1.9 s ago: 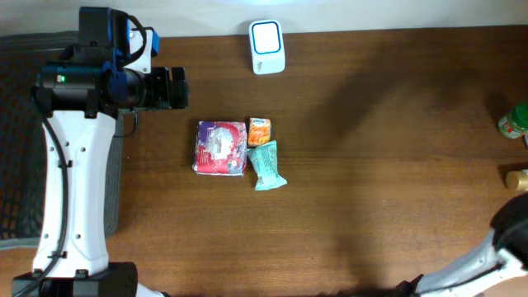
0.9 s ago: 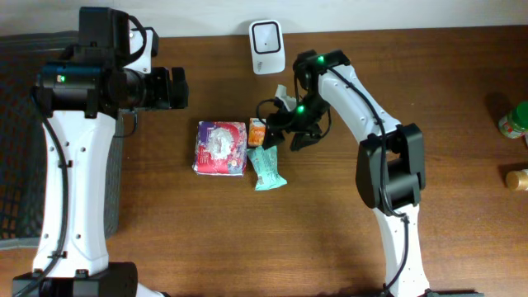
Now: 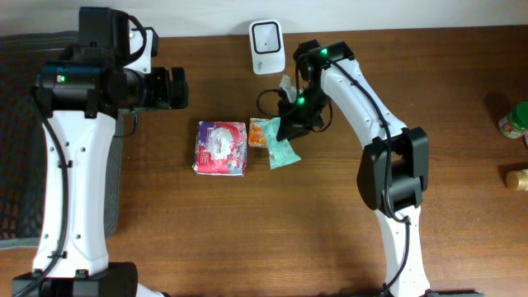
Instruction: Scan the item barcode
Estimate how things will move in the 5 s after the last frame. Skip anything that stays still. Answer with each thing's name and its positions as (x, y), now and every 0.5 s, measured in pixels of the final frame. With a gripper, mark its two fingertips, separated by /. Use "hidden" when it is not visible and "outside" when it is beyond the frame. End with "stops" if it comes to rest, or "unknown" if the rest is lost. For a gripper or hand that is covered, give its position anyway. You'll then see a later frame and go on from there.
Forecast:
teal soft packet: (280, 144) (301, 102) (314, 104) (348, 130) (356, 136) (353, 136) (357, 138) (366, 150) (368, 153) (343, 136) (334, 134)
robot's right gripper: (277, 138)/(277, 138) (323, 96)/(323, 96) (318, 102)/(318, 102) (350, 126)/(350, 126) (337, 122)/(373, 119) (351, 133)/(364, 140) (342, 121)/(342, 121) (343, 135)/(349, 135) (355, 152)/(375, 147) (370, 148)/(371, 148) (292, 144)/(293, 145)

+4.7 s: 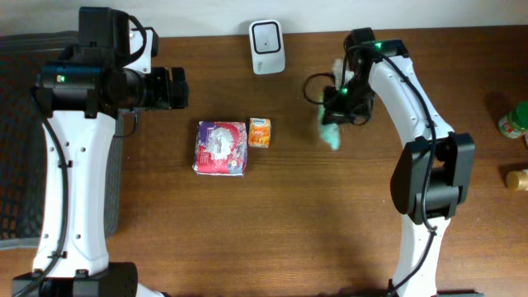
teal soft packet: (330, 128) (336, 139) (342, 150) (325, 117) (290, 52) (305, 34) (394, 86) (483, 137) hidden hidden (508, 147)
robot's right gripper: (322, 122)/(323, 122) (308, 152)/(314, 156) (345, 129)/(372, 131) (329, 153)/(330, 153) (288, 17)/(288, 17) (266, 23)/(267, 23) (357, 60)/(357, 61) (497, 139)/(497, 139) (518, 130)/outside (394, 84)/(418, 100) (267, 114)/(285, 118)

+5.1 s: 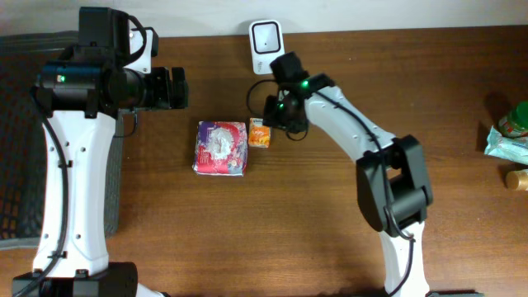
small orange tissue pack: (259, 132) (271, 144) (283, 148) (295, 153) (300, 155) (299, 155) (299, 155) (300, 128) (303, 102) (305, 68) (305, 54)
robot's right gripper: (261, 121)/(277, 125) (277, 146)/(281, 147) (289, 136)/(309, 135) (290, 155)/(300, 154) (278, 133)/(278, 133) (319, 149)/(326, 154) (295, 152)/(309, 154) (288, 136)/(288, 136) (305, 109)/(305, 109) (307, 62)/(307, 62) (307, 58)/(307, 58)

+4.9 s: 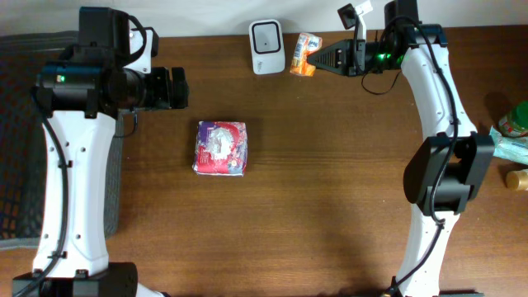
small orange tissue pack: (305, 54) hidden hidden hidden hidden hidden (492, 163) stops
purple and red square package: (220, 148) (220, 148) (220, 148) (220, 148) (220, 148) (220, 148) (220, 148) (220, 148) (220, 148) (220, 148) (236, 147)
robot's right gripper: (307, 58)/(307, 58) (300, 65)/(300, 65) (307, 55)/(307, 55) (285, 33)/(285, 33) (423, 78)/(423, 78) (515, 150)/(515, 150) (505, 139)/(526, 160) (343, 98)/(365, 105) (239, 117)/(271, 113) (232, 151)/(250, 153) (227, 155)/(228, 155)

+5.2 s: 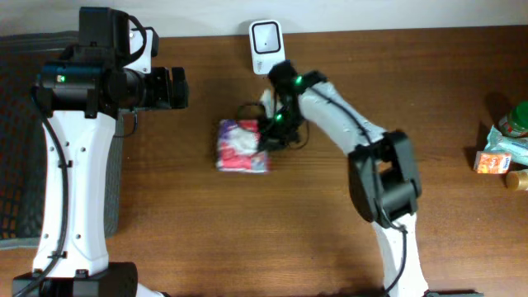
purple and red square package: (243, 146) (328, 151) (335, 152) (348, 148) (353, 143) (321, 145) (299, 152) (268, 162) (265, 162) (266, 160) (283, 157)
robot's right gripper: (250, 153)/(250, 153) (344, 129)/(346, 128) (346, 145)/(369, 150) (358, 145)/(358, 146) (349, 146)/(356, 145) (291, 117)/(331, 114) (334, 152)/(357, 156) (282, 157)/(285, 158) (290, 154)/(305, 172) (275, 153)/(279, 159) (302, 158)/(304, 158)

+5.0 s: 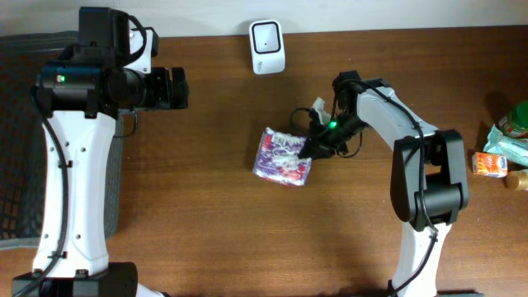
purple and red square package: (283, 157) (286, 159) (284, 155) (283, 148) (289, 142) (287, 150) (287, 150) (275, 99) (276, 88) (288, 102) (308, 120)
robot's right gripper: (302, 158)/(304, 158) (314, 142)/(332, 147) (297, 155)/(303, 157) (300, 142)/(319, 146) (304, 134)/(305, 134) (292, 146)/(316, 149) (297, 149)/(310, 157) (289, 97)/(289, 97) (290, 89)/(291, 89) (291, 93)/(291, 93) (320, 119)/(320, 119)

